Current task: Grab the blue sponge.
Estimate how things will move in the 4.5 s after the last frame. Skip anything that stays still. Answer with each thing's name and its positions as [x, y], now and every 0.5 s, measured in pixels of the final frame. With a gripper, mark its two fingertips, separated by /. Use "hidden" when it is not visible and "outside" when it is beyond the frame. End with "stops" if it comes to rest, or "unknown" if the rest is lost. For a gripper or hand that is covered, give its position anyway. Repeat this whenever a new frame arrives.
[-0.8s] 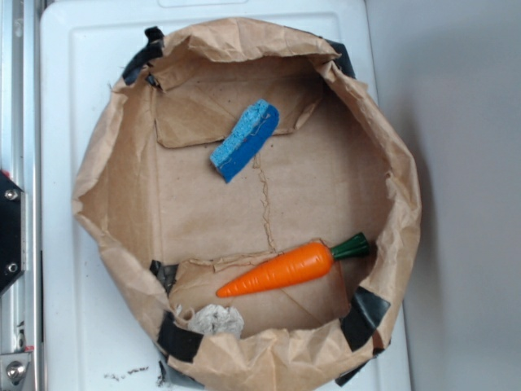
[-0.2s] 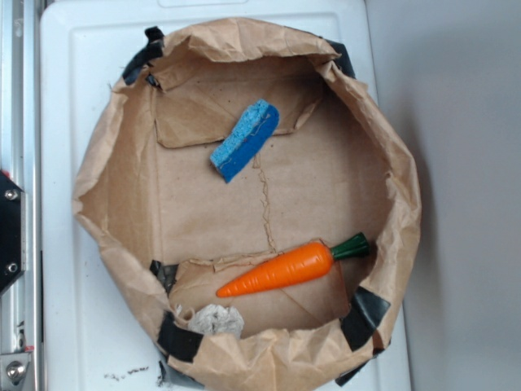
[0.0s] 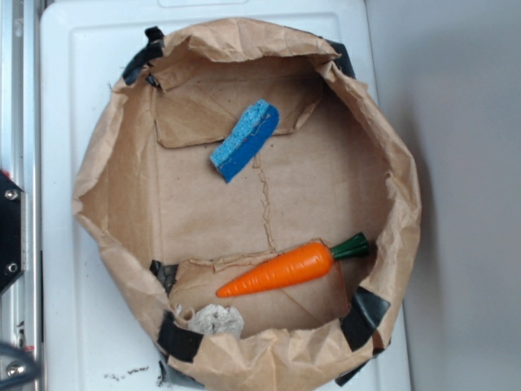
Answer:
robot's right gripper: outside [89, 145]/[109, 271] [220, 127]/[242, 232] [231, 125]/[250, 227] [231, 118]/[253, 212] [237, 109]/[262, 183] [236, 87]/[268, 154] [217, 65]/[267, 117] [226, 87]/[272, 135] [229, 111]/[261, 148]

